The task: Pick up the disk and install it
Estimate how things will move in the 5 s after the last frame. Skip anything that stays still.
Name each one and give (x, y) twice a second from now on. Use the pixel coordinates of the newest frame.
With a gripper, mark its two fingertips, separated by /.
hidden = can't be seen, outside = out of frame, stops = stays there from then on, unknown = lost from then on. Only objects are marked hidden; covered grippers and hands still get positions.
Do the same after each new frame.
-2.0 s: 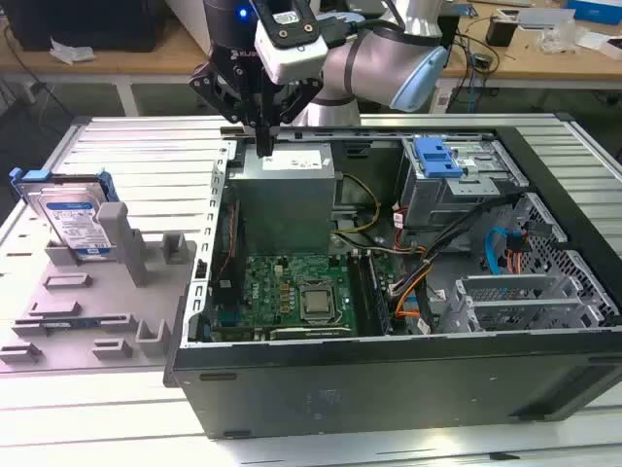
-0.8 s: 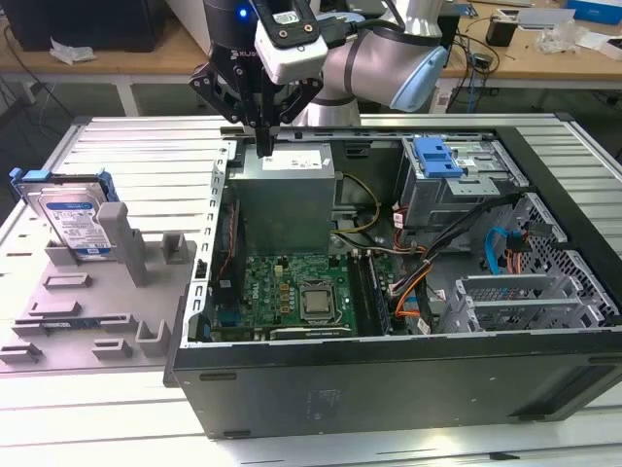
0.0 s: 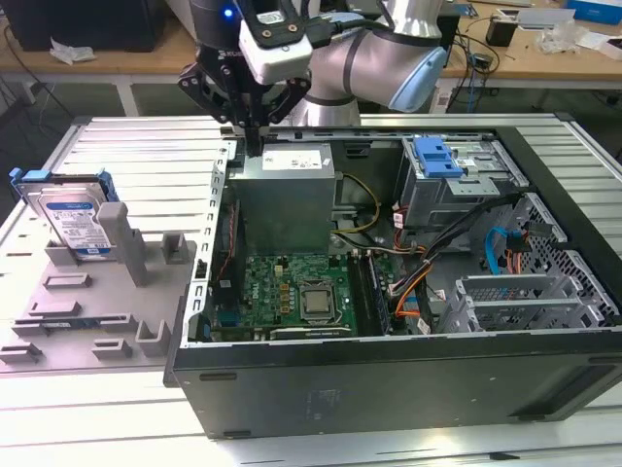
gripper: (254, 154)/(254, 154) (220, 154)/(220, 154) (195, 154)/(195, 154) (177, 153)/(177, 153) (160, 150)/(160, 150) (136, 150)/(135, 150) (113, 149)/(113, 149) (89, 148)/(88, 148) (70, 146)/(70, 146) (51, 145)/(51, 145) (37, 144)/(37, 144)

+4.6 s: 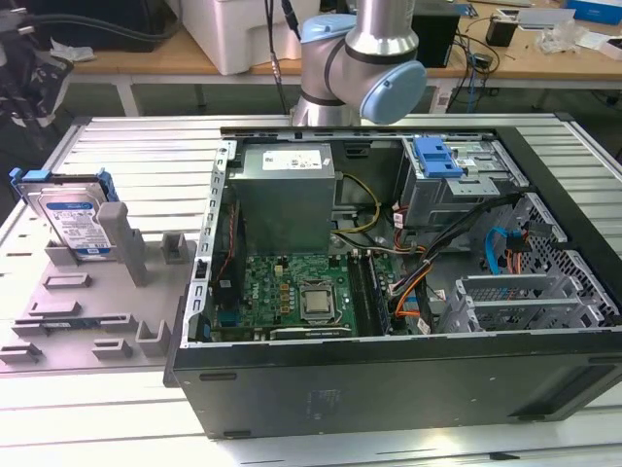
gripper: (45, 145)/(45, 145) (37, 144)/(37, 144) (37, 144)/(36, 144) (37, 144)/(36, 144) (36, 144)/(36, 144) (32, 144)/(32, 144) (31, 144)/(31, 144) (31, 144)/(30, 145) (34, 144)/(25, 146) (45, 141)/(12, 149) (44, 141)/(12, 150)

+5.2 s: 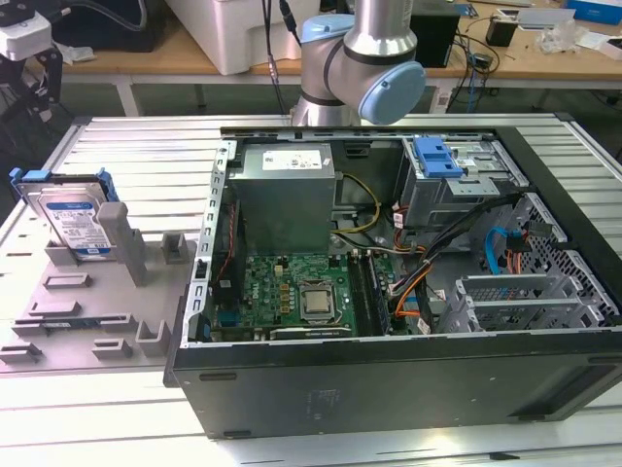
gripper: (44, 141)/(12, 151) (43, 142)/(12, 153) (42, 143)/(13, 155) (41, 143)/(14, 157) (39, 144)/(15, 159) (38, 145)/(17, 161) (37, 146)/(18, 162) (36, 146)/(18, 162) (34, 146)/(20, 163) (34, 146)/(22, 162) (38, 141)/(27, 158)

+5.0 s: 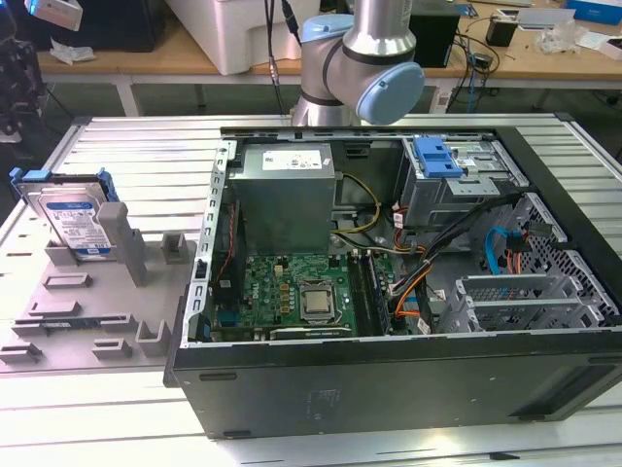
gripper: (38, 141)/(27, 158) (38, 143)/(28, 159) (38, 144)/(29, 160) (38, 144)/(29, 160) (34, 145)/(25, 161) (32, 146)/(23, 162) (32, 148)/(22, 165) (33, 151)/(23, 167) (34, 155)/(25, 171) (36, 159)/(27, 175) (36, 161)/(28, 177)

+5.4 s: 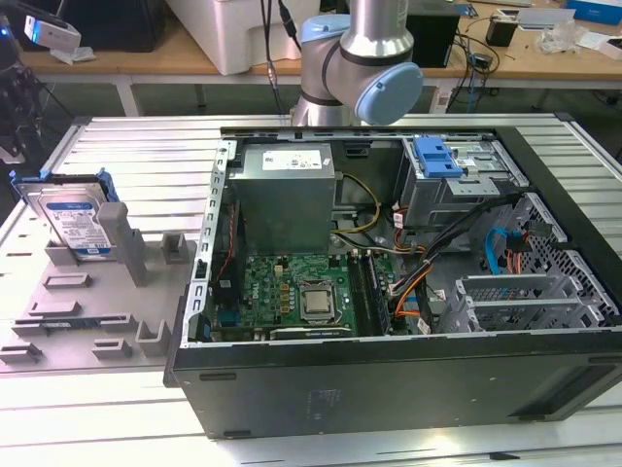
gripper: (37, 162)/(28, 178) (37, 164)/(28, 180) (38, 165)/(29, 181) (39, 167)/(30, 183) (40, 169)/(31, 185) (40, 170)/(32, 186) stops

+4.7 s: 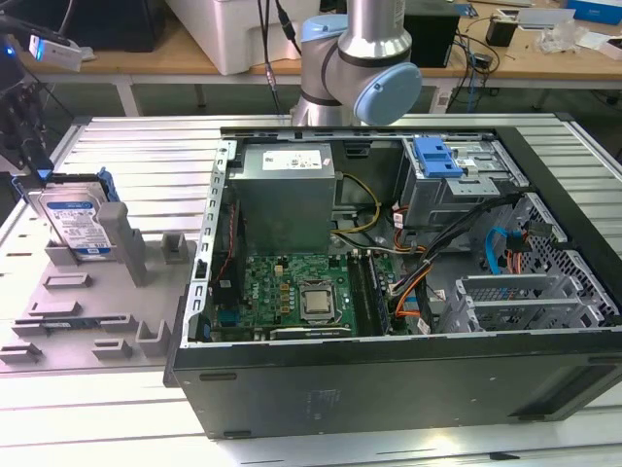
gripper: (42, 173)/(34, 189) (43, 171)/(33, 191) (43, 172)/(34, 192) (43, 174)/(33, 194) (44, 175)/(33, 195) (44, 175)/(33, 195) (44, 176)/(33, 197) (44, 178)/(32, 198) stops

